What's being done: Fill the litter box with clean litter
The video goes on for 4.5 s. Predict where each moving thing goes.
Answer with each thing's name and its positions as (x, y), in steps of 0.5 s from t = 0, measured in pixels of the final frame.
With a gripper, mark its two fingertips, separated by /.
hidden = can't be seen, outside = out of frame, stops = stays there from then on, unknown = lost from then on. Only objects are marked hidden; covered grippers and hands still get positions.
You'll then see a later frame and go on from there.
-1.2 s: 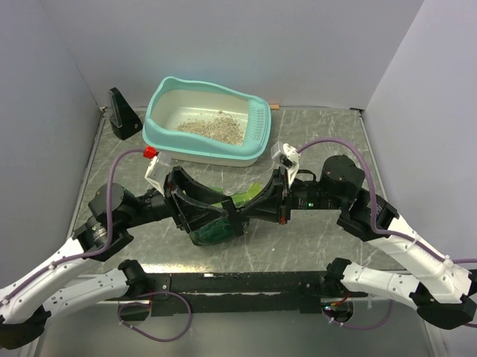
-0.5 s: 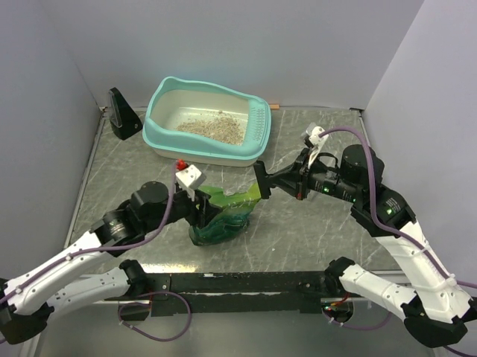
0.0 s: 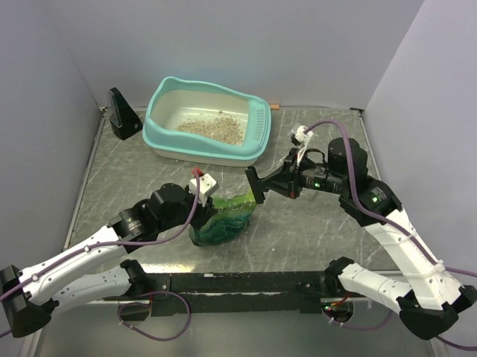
green litter bag: (221, 219) (221, 219) (221, 220) (220, 220) (219, 221) (217, 222) stops
black bag clip: (255, 185) (245, 187) (242, 192) (239, 197) (237, 202) (235, 203) (232, 204) hidden (238, 202) (238, 202)
robot's left gripper: (214, 207)/(217, 210) (216, 208)/(216, 208) (214, 208)/(214, 208) (213, 208)/(213, 208) (213, 208)/(213, 208) (211, 209)/(211, 209) (209, 210)/(209, 210) (209, 209)/(209, 209) (207, 207)/(209, 209) (196, 175)/(219, 191)
robot's right gripper: (262, 181)/(263, 180) (250, 184)/(250, 182) (244, 192)/(244, 190) (243, 198)/(243, 196) (242, 200)/(241, 198) (245, 201)/(244, 199) (239, 205)/(238, 203) (237, 225)/(230, 198) (245, 182)/(262, 156) (265, 170)/(293, 160)

